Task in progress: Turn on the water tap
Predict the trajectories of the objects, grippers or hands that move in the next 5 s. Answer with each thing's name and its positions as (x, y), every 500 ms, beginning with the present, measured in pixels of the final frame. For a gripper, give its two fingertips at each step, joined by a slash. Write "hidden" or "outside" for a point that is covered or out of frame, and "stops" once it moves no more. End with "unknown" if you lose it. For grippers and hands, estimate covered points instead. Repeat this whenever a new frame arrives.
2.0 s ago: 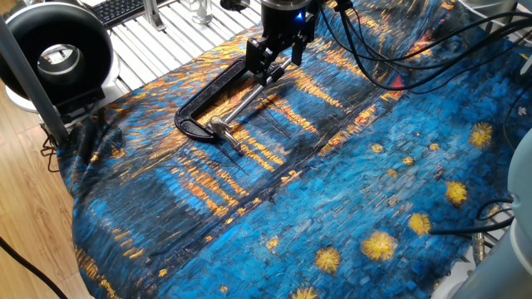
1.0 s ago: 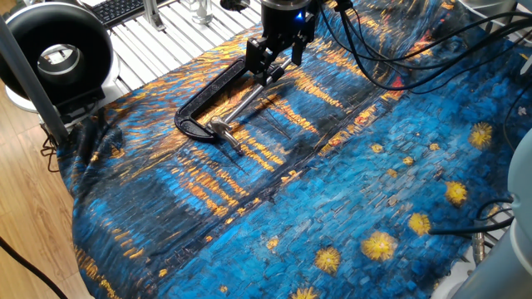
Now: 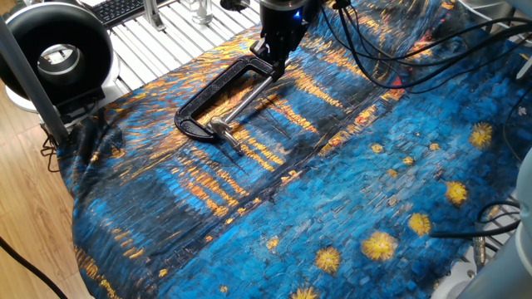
gripper: (279, 72)/(279, 72) (279, 72)/(279, 72) (278, 72)/(278, 72) (266, 78)/(266, 78) (246, 83)/(246, 83) (224, 93)/(224, 93) (216, 100)/(216, 100) (218, 102)/(218, 102) (223, 107)/(224, 107) (217, 120)/(218, 120) (219, 131)/(219, 131)

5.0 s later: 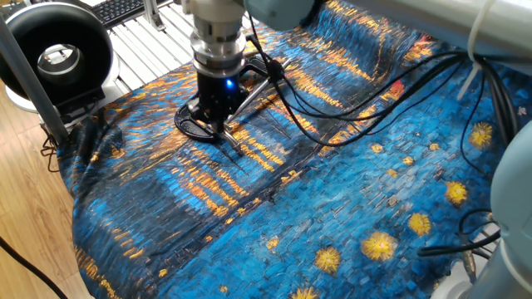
small metal water tap: (224, 134) (224, 134) (224, 134) (224, 134) (224, 134) (224, 134) (224, 132) (220, 129) stops
gripper: (218, 131)/(219, 131) (227, 136)/(227, 136) (231, 136)/(231, 136) (233, 133)/(233, 133) (234, 128)/(235, 128) (233, 122)/(234, 121) (233, 116)/(233, 116) (229, 113)/(230, 113) (232, 110)/(232, 110) (249, 100)/(249, 99) (265, 92)/(265, 92)

